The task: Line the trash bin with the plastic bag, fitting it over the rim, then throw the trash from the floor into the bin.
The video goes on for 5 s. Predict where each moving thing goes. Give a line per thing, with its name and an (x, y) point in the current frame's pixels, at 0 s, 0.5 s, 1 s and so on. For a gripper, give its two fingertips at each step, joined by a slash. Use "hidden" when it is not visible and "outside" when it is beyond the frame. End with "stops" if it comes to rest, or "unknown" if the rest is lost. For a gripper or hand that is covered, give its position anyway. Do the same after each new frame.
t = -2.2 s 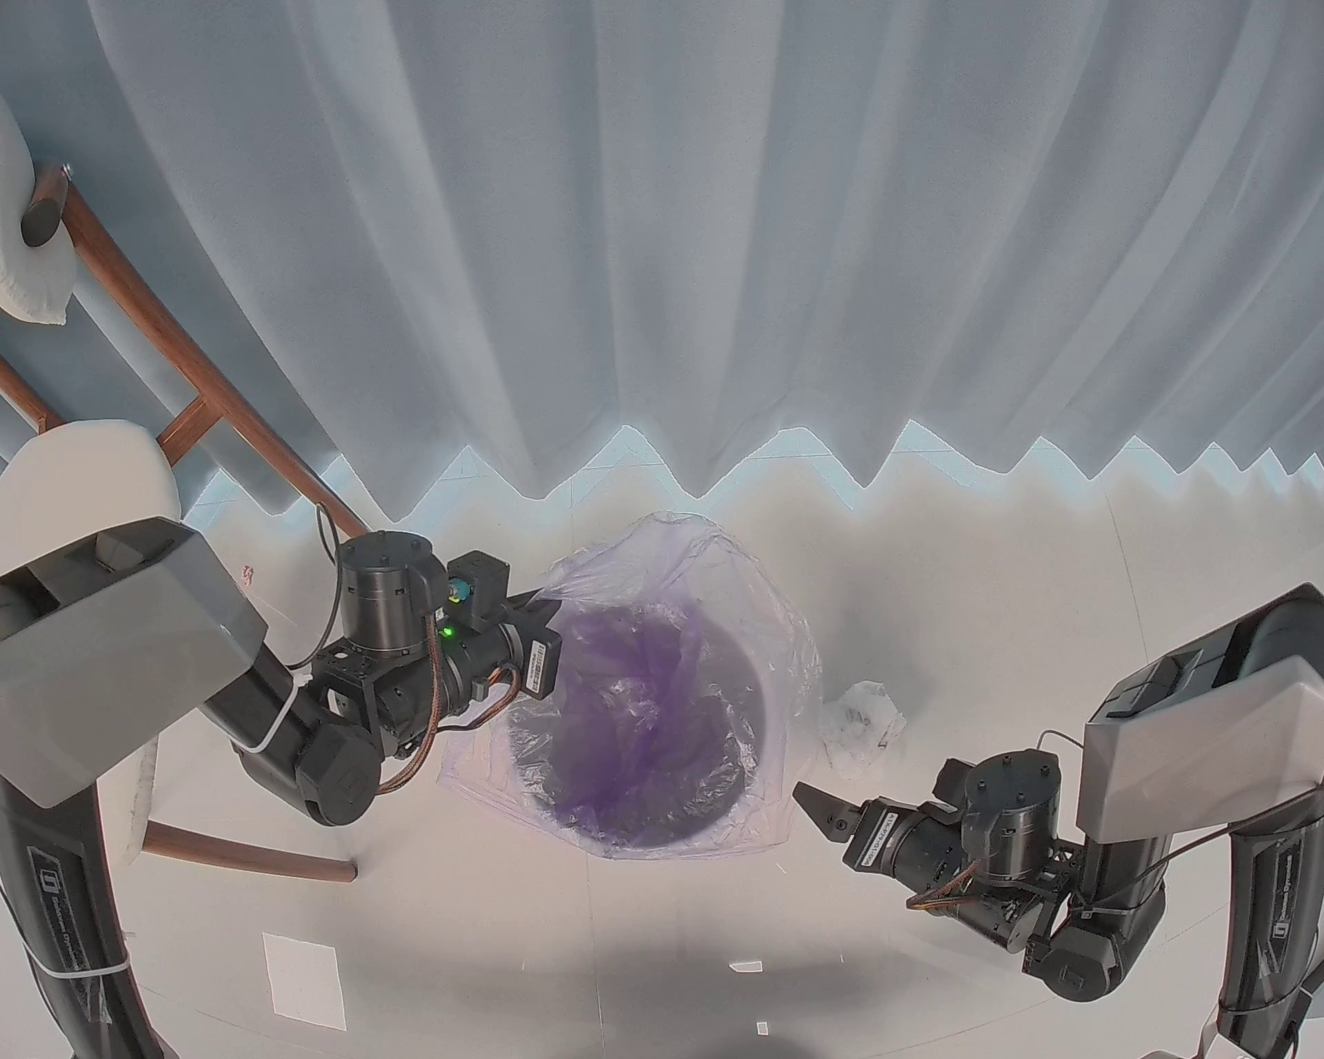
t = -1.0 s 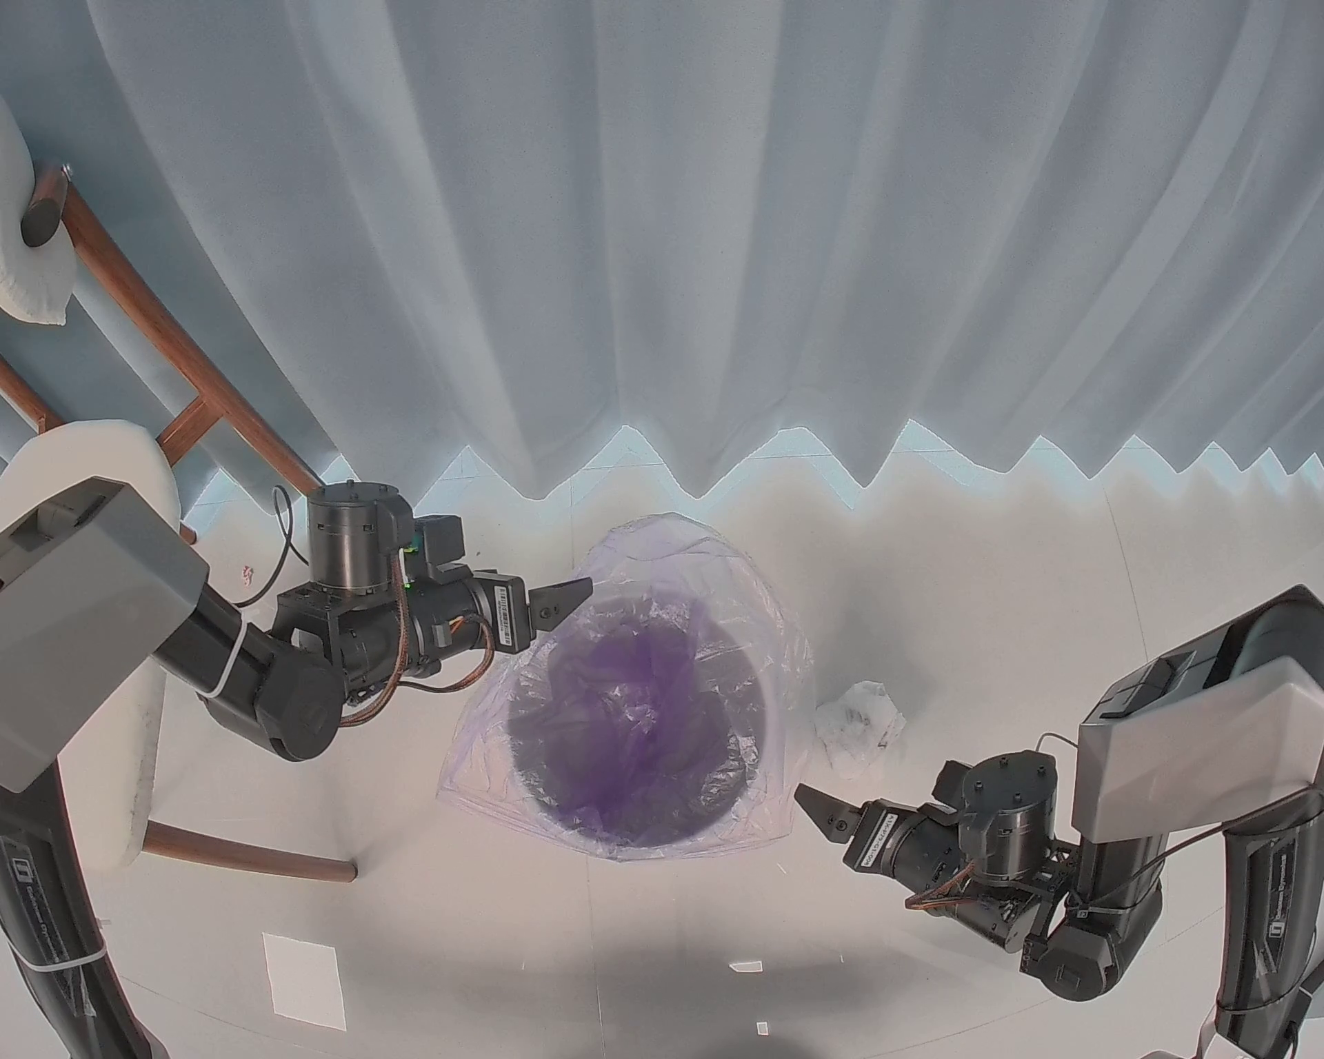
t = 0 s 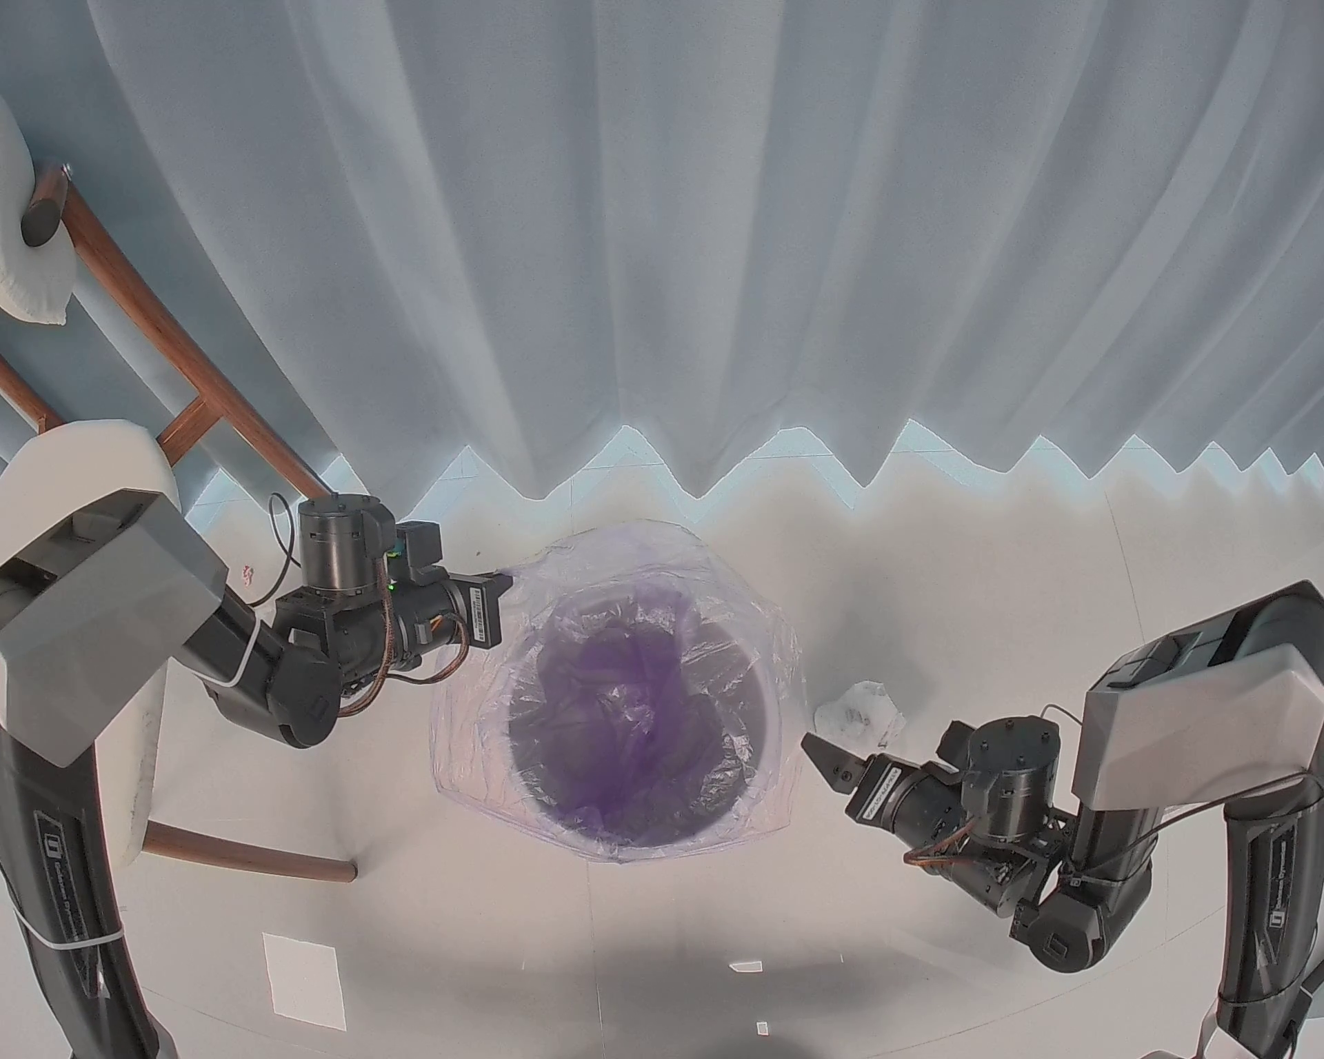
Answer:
purple plastic bag: (625, 699) (627, 697) (627, 699) (628, 713) (630, 727) (631, 740) (636, 743) (639, 743) (639, 721) (639, 697) (639, 684)
round trash bin: (635, 724) (635, 724) (635, 724) (634, 729) (634, 735) (633, 740) (633, 743) (633, 743) (633, 720) (633, 695) (633, 682)
robot's left gripper: (503, 572)/(507, 573) (518, 568)/(521, 568) (517, 565)/(521, 565) (513, 571)/(517, 571) (507, 612)/(511, 611) (492, 623)/(495, 621) (475, 646)/(520, 611) (435, 623)/(492, 566) (350, 608)/(400, 537) (332, 613)/(368, 529) (376, 611)/(400, 522)
robot's right gripper: (807, 748)/(881, 771) (794, 672)/(862, 703) (784, 637)/(827, 658) (811, 653)/(815, 655) (808, 683)/(812, 685) (807, 700)/(810, 703) (799, 698)/(822, 713) (836, 679)/(891, 724) (929, 705)/(983, 756) (994, 735)/(1045, 789) (974, 747)/(1027, 802)

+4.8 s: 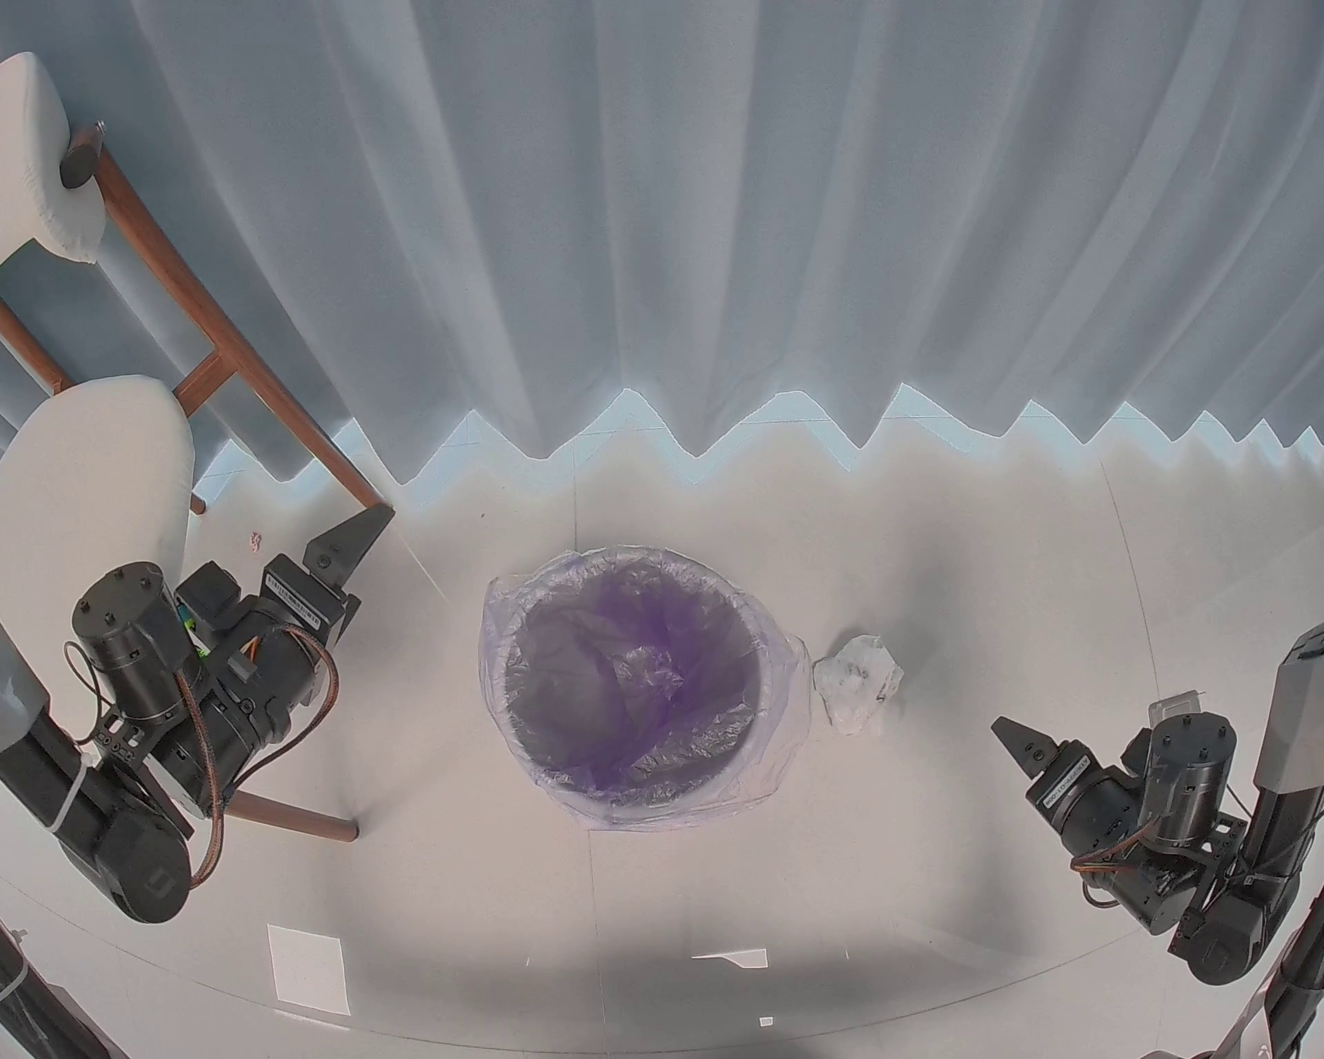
purple plastic bag: (639, 685) (639, 684) (639, 683) (639, 683) (639, 683) (639, 683) (639, 683) (642, 676) (646, 659) (650, 648) (653, 651)
round trash bin: (633, 683) (633, 681) (633, 679) (633, 678) (633, 678) (633, 678) (633, 678) (635, 672) (638, 655) (640, 643) (641, 641)
robot's left gripper: (353, 595)/(385, 510) (417, 669)/(443, 584) (431, 734)/(468, 659) (459, 770)/(502, 699) (474, 812)/(520, 744) (519, 886)/(598, 866) (522, 872)/(605, 856) (514, 852)/(586, 813) (519, 820)/(585, 777) (508, 792)/(568, 743) (510, 811)/(576, 767)
robot's right gripper: (995, 735)/(1045, 792) (955, 761)/(1010, 814) (954, 762)/(1008, 817) (954, 763)/(1006, 818) (953, 765)/(1004, 822) (952, 769)/(1003, 827) (954, 770)/(1005, 829) (953, 772)/(1005, 830) (955, 771)/(1007, 829) (954, 772)/(1006, 830) (885, 791)/(955, 825)

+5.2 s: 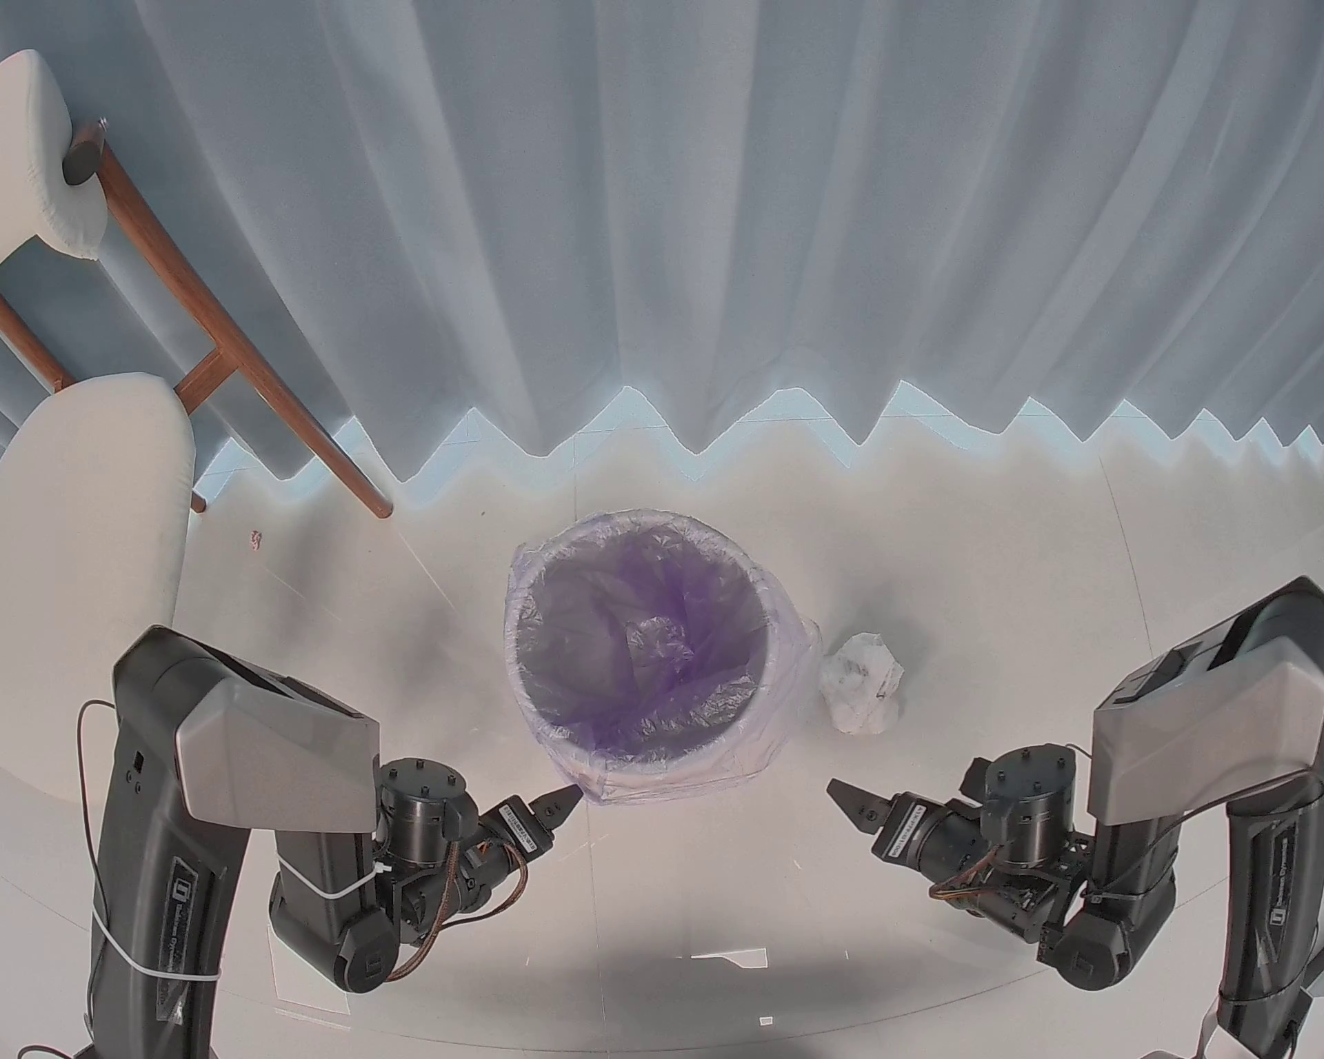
robot's left gripper: (508, 831)/(575, 788) (497, 818)/(562, 770) (500, 811)/(564, 763) (497, 803)/(558, 754) (486, 821)/(552, 776) (474, 820)/(549, 785) (460, 840)/(543, 820) (442, 844)/(527, 825) (397, 829)/(474, 798) (404, 783)/(438, 705) (387, 763)/(397, 672)
robot's right gripper: (834, 793)/(907, 817) (776, 803)/(848, 821) (758, 778)/(829, 798) (740, 770)/(812, 792) (734, 765)/(808, 788) (747, 769)/(820, 793) (758, 784)/(835, 805) (767, 785)/(846, 803) (803, 755)/(878, 774) (775, 727)/(850, 754) (733, 665)/(826, 696)

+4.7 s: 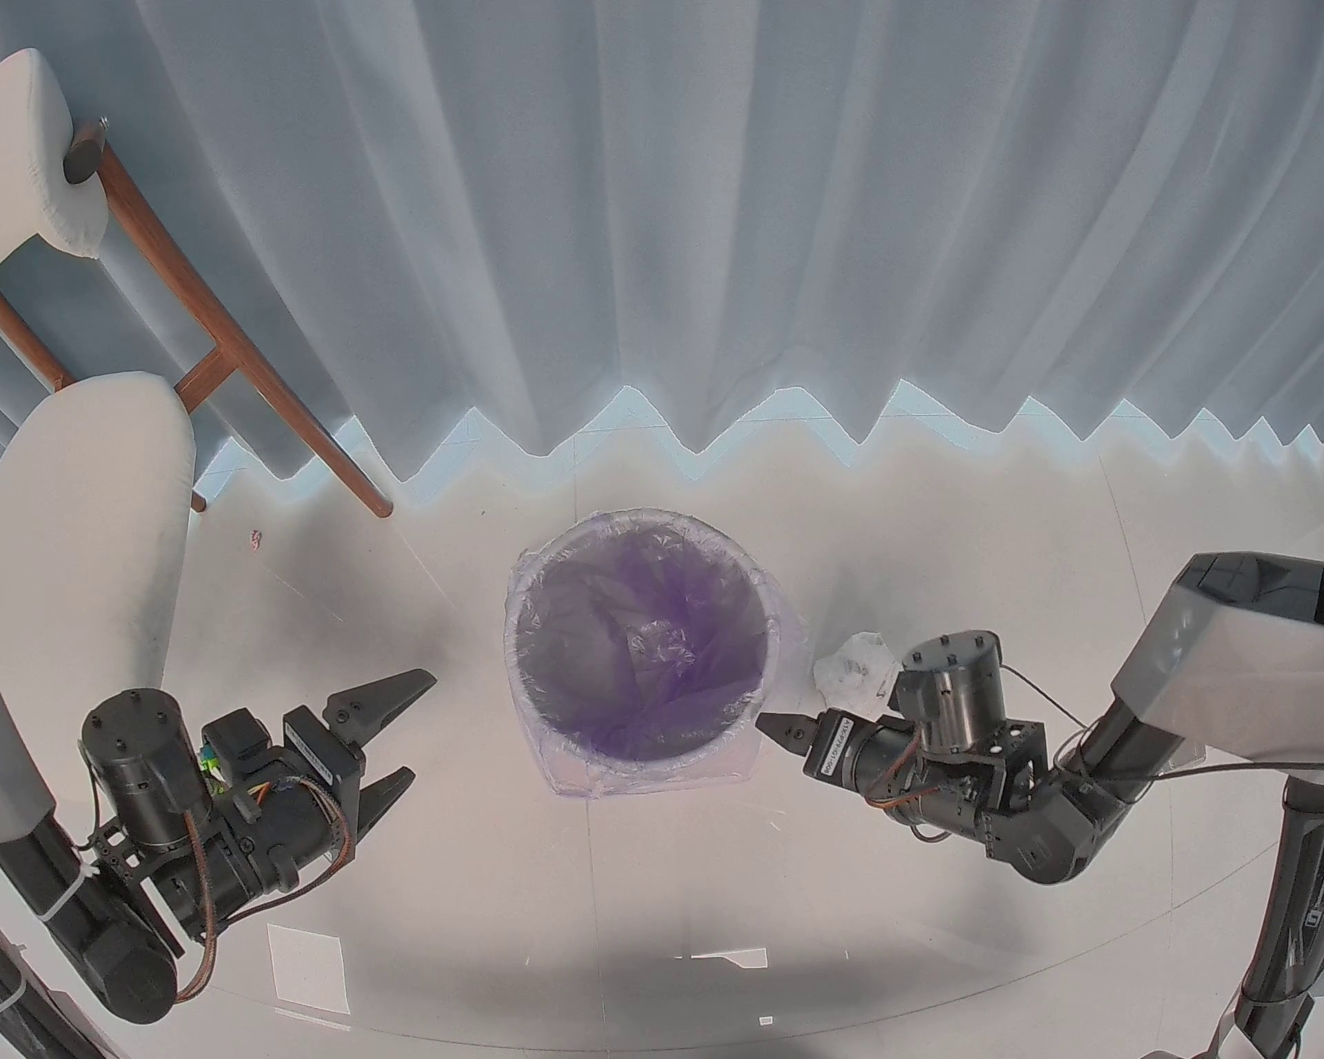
purple plastic bag: (648, 654) (648, 654) (648, 654) (648, 654) (619, 702) (653, 729) (690, 774) (722, 823) (728, 873) (741, 906) (743, 912)
round trash bin: (641, 641) (641, 641) (641, 641) (641, 641) (623, 694) (660, 718) (711, 767) (754, 819) (757, 871) (768, 912) (763, 918)
robot's left gripper: (408, 768)/(425, 677) (358, 739)/(362, 647) (307, 750)/(306, 655) (282, 763)/(275, 667) (253, 749)/(242, 649) (249, 744)/(235, 645) (293, 773)/(264, 689) (304, 780)/(268, 696) (369, 808)/(333, 728) (427, 798)/(405, 728) (515, 863)/(516, 815)
robot's right gripper: (762, 728)/(845, 757) (726, 670)/(825, 694) (694, 691)/(795, 707) (680, 683)/(772, 697) (732, 701)/(745, 703) (787, 715)/(801, 716) (827, 734)/(841, 732) (866, 724)/(876, 716) (835, 760)/(843, 748) (842, 799)/(849, 787) (839, 806)/(846, 793)

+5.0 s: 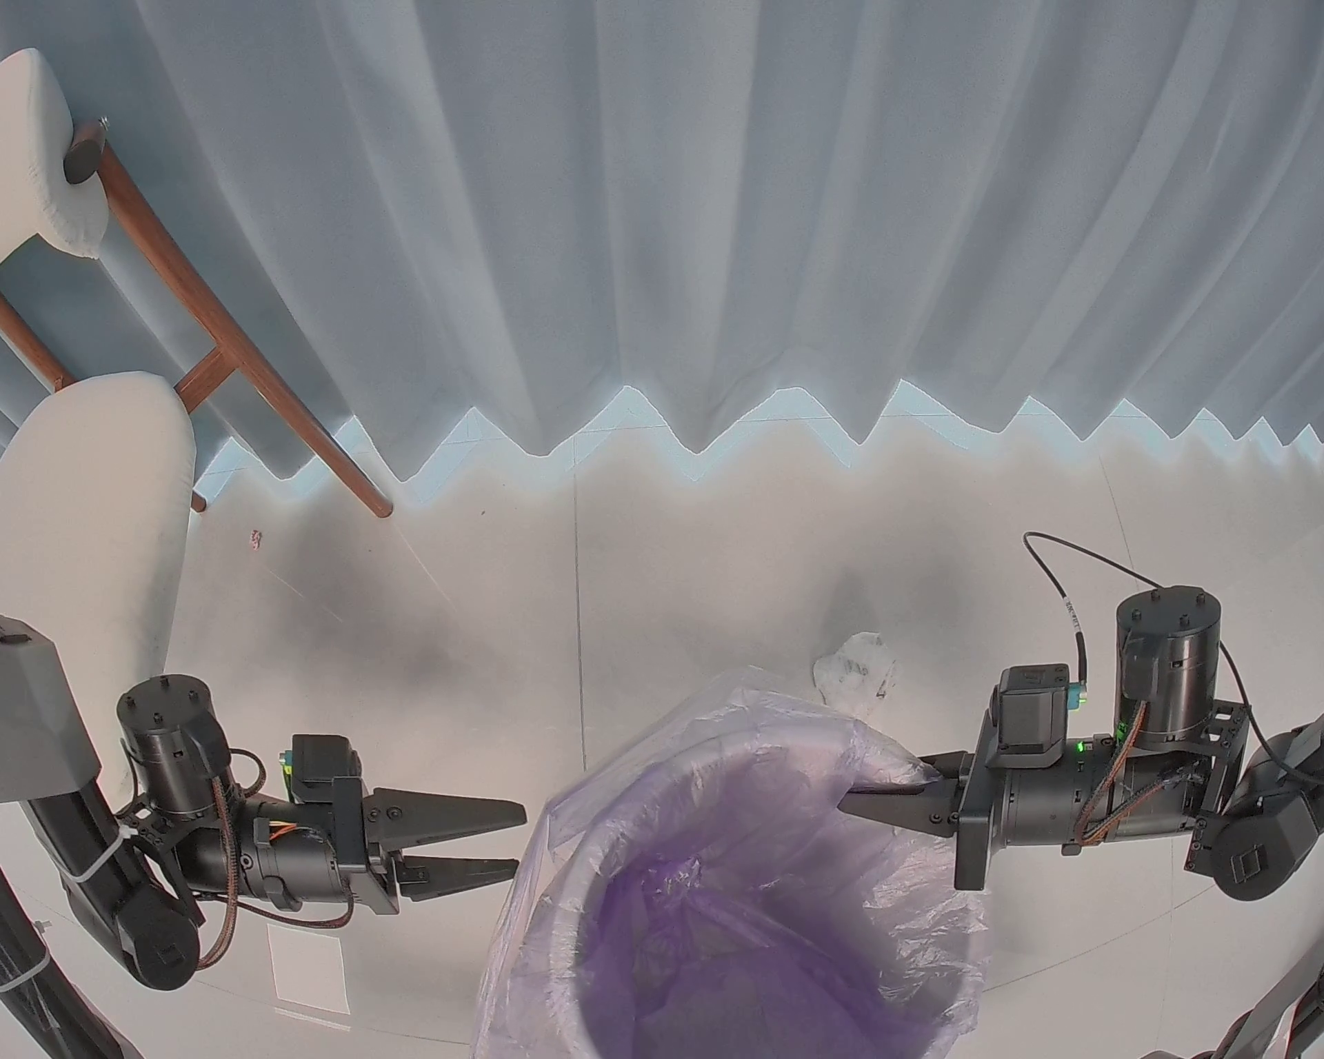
purple plastic bag: (743, 912) (744, 912) (742, 911) (741, 910) (745, 909) (745, 888) (739, 863) (729, 835) (720, 808) (710, 803) (706, 799)
round trash bin: (763, 918) (762, 918) (760, 916) (751, 914) (749, 911) (749, 888) (742, 863) (730, 837) (718, 810) (707, 805) (704, 800)
robot's left gripper: (515, 863)/(516, 815) (536, 866)/(538, 854) (526, 855)/(527, 852) (509, 850)/(510, 847) (516, 860)/(517, 857) (465, 859)/(470, 794) (395, 788)/(371, 718) (433, 792)/(479, 730) (480, 840)/(596, 859) (488, 867)/(611, 886) (507, 853)/(631, 850)
robot's right gripper: (839, 806)/(846, 793) (835, 805)/(842, 792) (839, 803)/(846, 790) (835, 799)/(841, 787) (834, 790)/(841, 777) (841, 766)/(850, 755) (854, 714)/(866, 707) (846, 694)/(859, 687) (816, 700)/(830, 693) (801, 704)/(815, 697) (794, 697)/(808, 691)

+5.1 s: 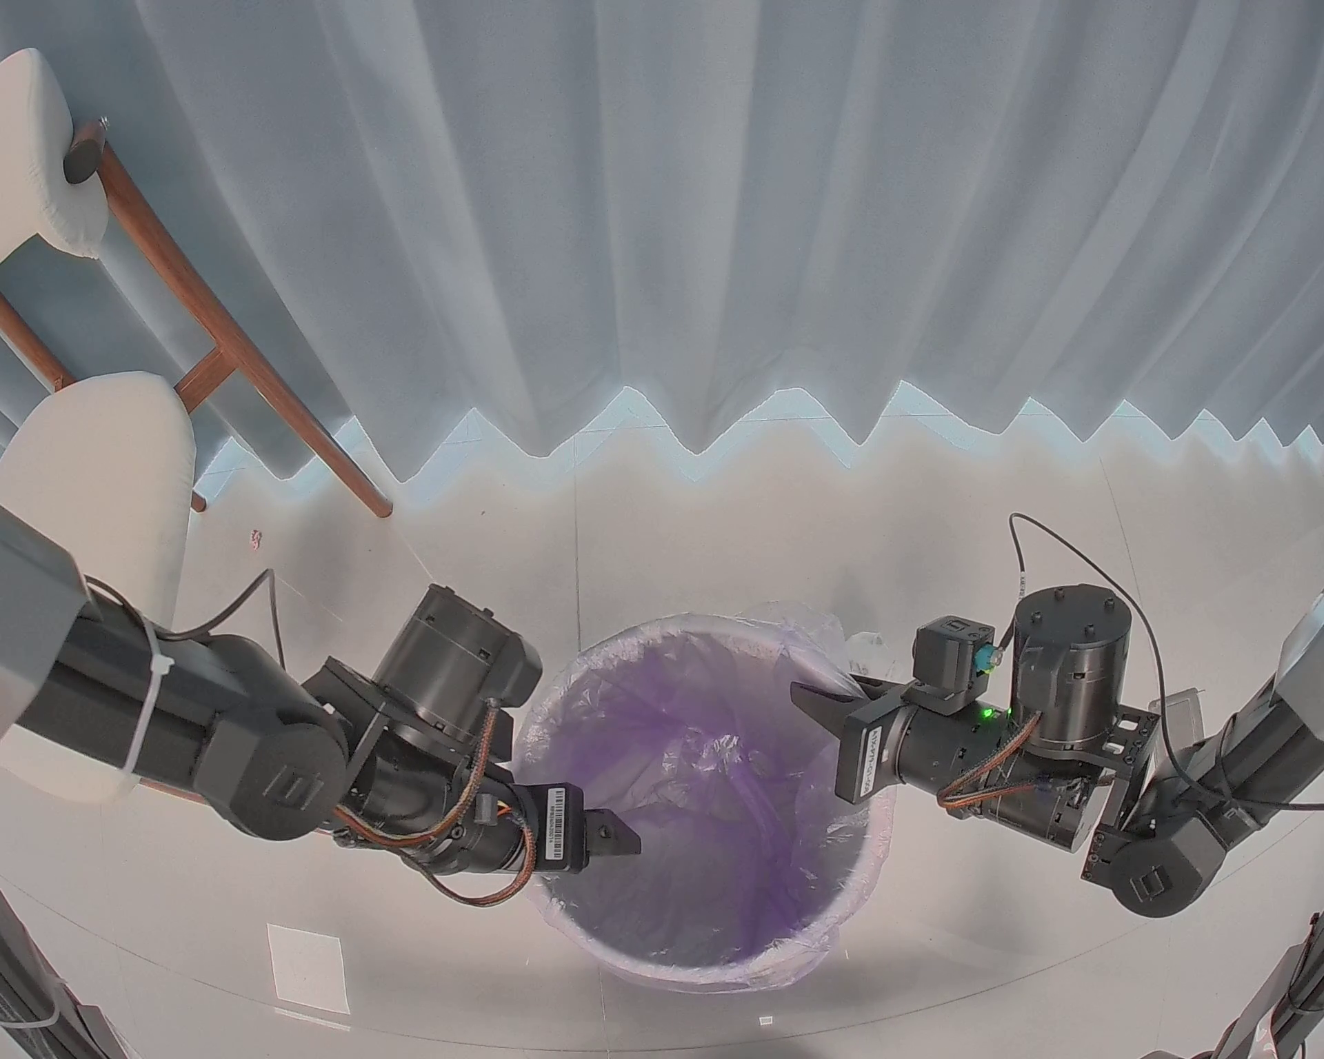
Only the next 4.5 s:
purple plastic bag: (705, 798) (709, 796) (684, 800) (642, 811) (603, 740) (607, 712) (612, 708) (613, 705) stops
round trash bin: (703, 798) (707, 796) (682, 799) (640, 807) (585, 741) (585, 716) stops
robot's left gripper: (512, 847)/(634, 844) (565, 823)/(579, 822) (560, 811)/(575, 810) (505, 815)/(519, 814) (462, 750)/(473, 749) (474, 724)/(485, 723) stops
robot's right gripper: (794, 697)/(808, 690) (795, 695)/(809, 689) (752, 721)/(849, 680) (805, 685)/(897, 673) (881, 715)/(957, 728) (840, 755)/(912, 749) (783, 838)/(858, 824) (753, 830)/(826, 816) (780, 831)/(785, 830) (801, 800)/(806, 800)

